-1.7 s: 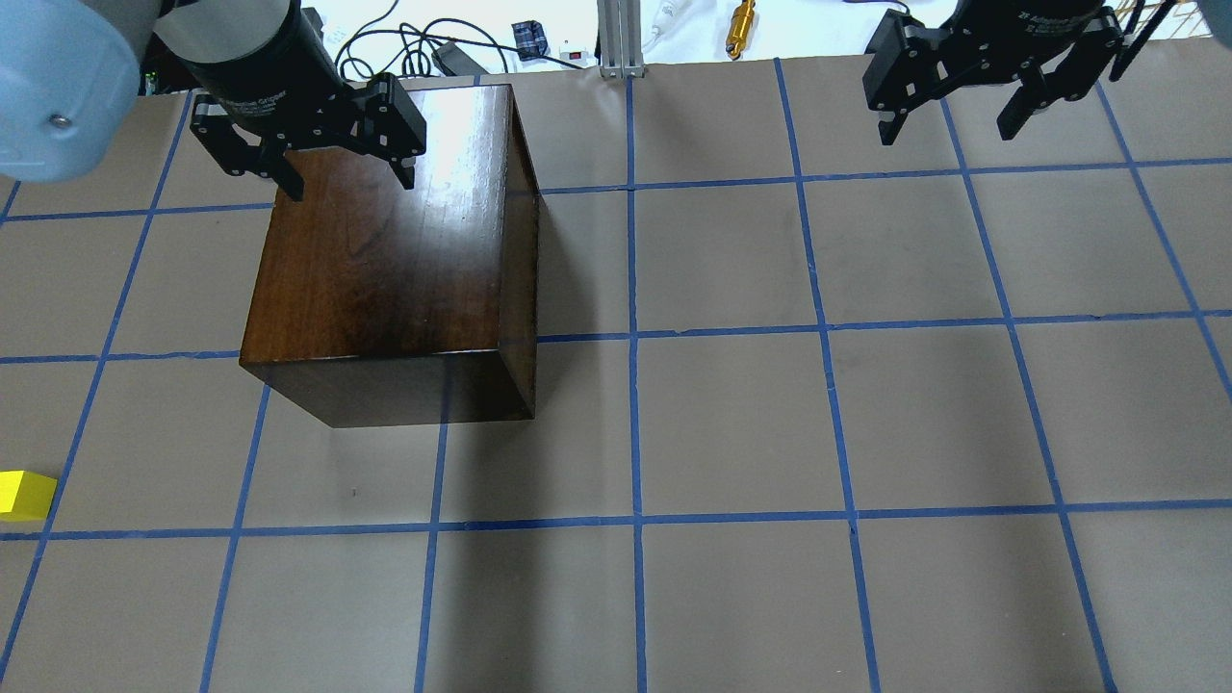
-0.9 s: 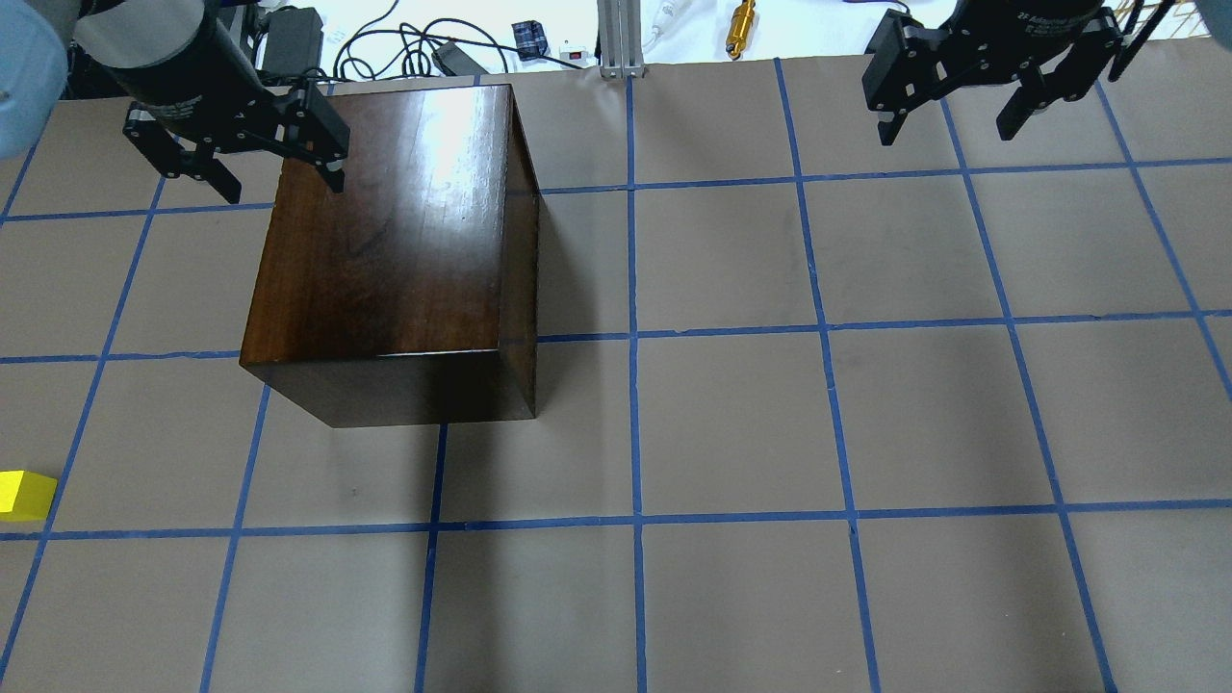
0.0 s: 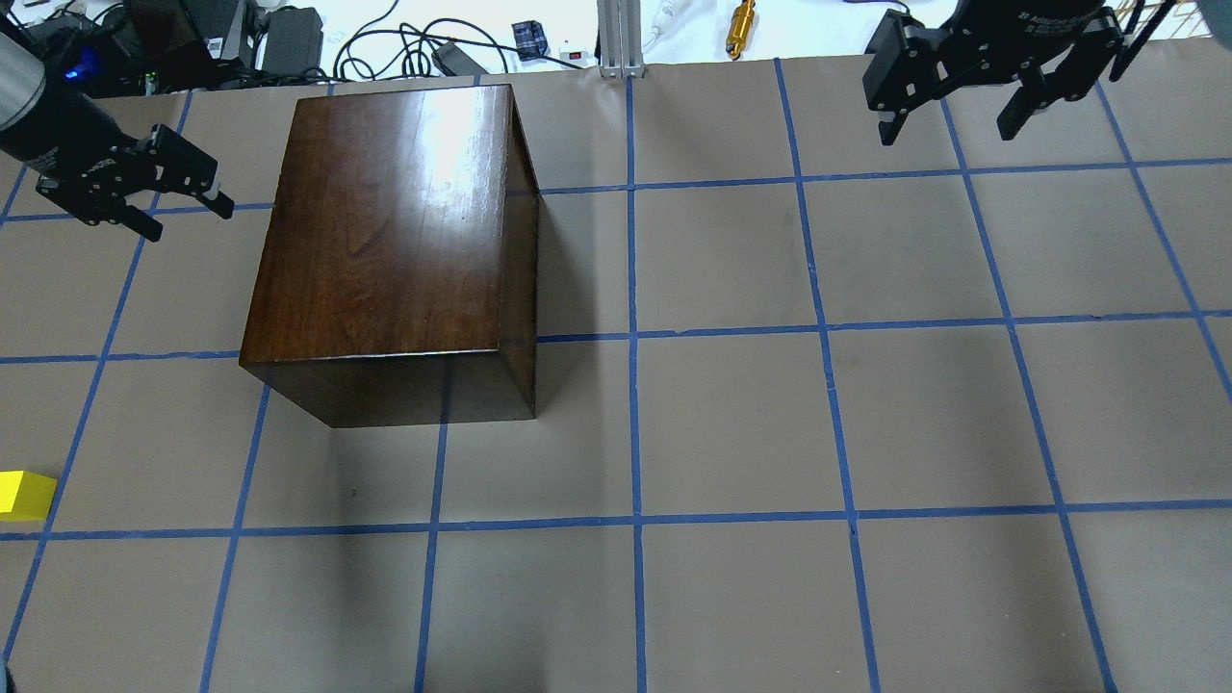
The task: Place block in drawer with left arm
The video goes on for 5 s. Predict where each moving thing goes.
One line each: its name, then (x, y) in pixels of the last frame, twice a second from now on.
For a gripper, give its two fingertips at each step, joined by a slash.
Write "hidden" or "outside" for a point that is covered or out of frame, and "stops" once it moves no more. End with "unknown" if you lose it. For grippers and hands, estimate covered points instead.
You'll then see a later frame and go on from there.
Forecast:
wooden drawer: hidden hidden hidden hidden hidden hidden hidden (331, 250) (321, 253) (293, 257) (278, 259)
left gripper: (156, 237)/(229, 212) (178, 255)/(245, 234) (199, 269)/(258, 250) (216, 274)/(265, 248) (230, 275)/(270, 244) (231, 275)/(272, 244) (230, 276)/(271, 245) (218, 277)/(261, 246) (199, 281)/(241, 249) (169, 292)/(209, 256) (153, 298)/(193, 262)

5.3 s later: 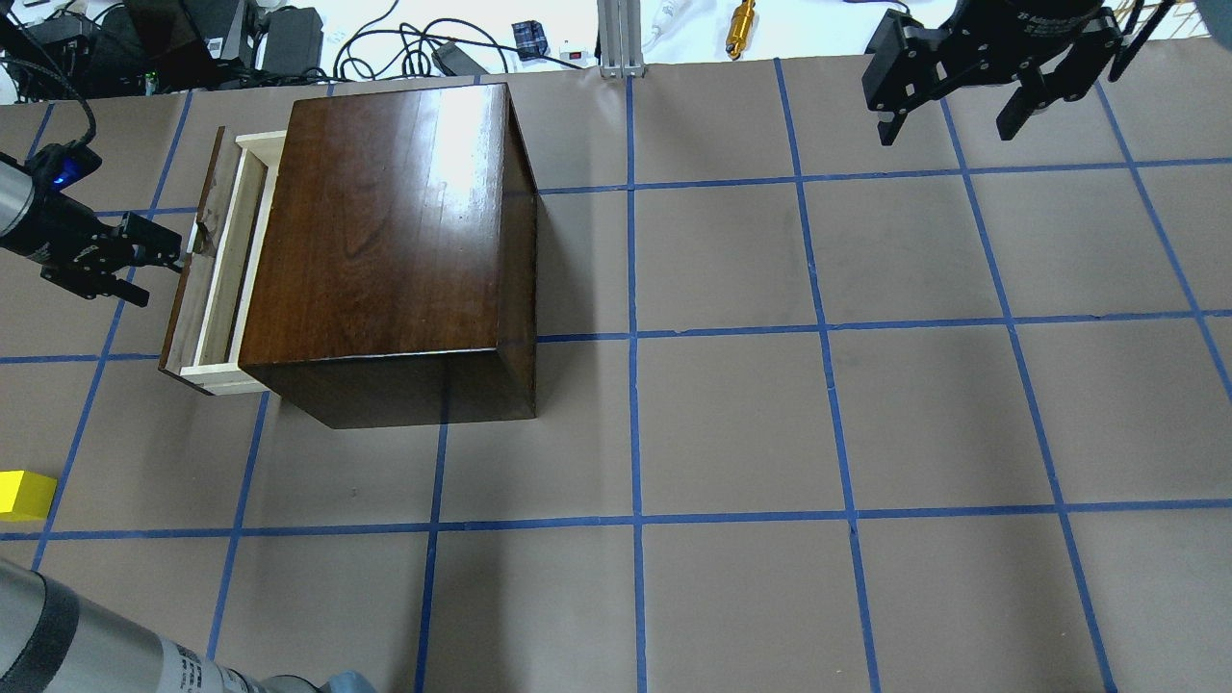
left gripper: (146, 300)/(185, 266) (138, 299)/(176, 266) (112, 285)/(168, 258) (16, 325)/(68, 299) outside outside outside (1, 533)/(18, 458) (9, 530)/(29, 455) stops

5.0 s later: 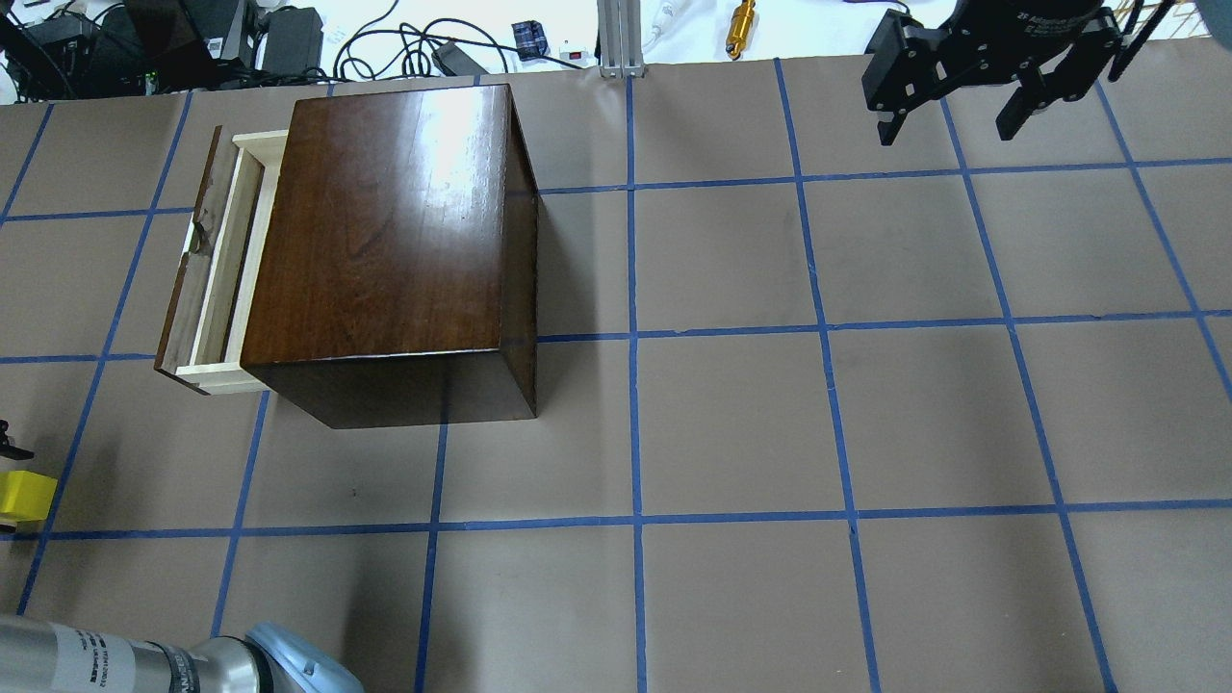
yellow block: (25, 497) (25, 496) (25, 492) (19, 488) (8, 448) (8, 360) (78, 257) (173, 227) (194, 228) (215, 229) (226, 231)
left gripper: (15, 529)/(35, 454) (24, 523)/(39, 463) (29, 517)/(33, 467) (23, 514)/(23, 465) outside outside (89, 287)/(81, 219) (172, 260)/(171, 198) (195, 260)/(191, 199) (215, 260)/(211, 200) (228, 262)/(224, 202)

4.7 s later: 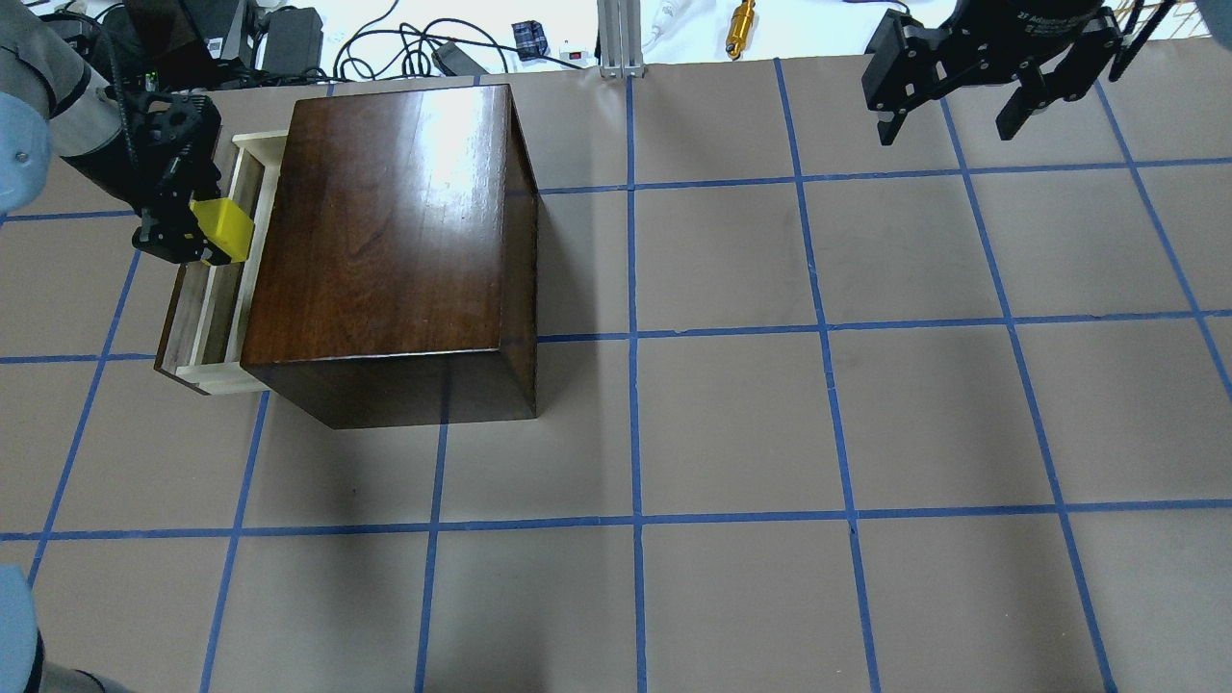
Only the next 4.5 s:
yellow block: (221, 229) (231, 232) (239, 233) (244, 243) (250, 254) stops
left gripper: (223, 260)/(219, 200) (233, 263)/(228, 204) (242, 264)/(239, 204) (223, 258)/(227, 194) (203, 252)/(216, 183) (232, 232)/(229, 122) (299, 221)/(304, 65) (287, 203)/(357, 155) (269, 188)/(373, 191) (254, 181)/(360, 183)

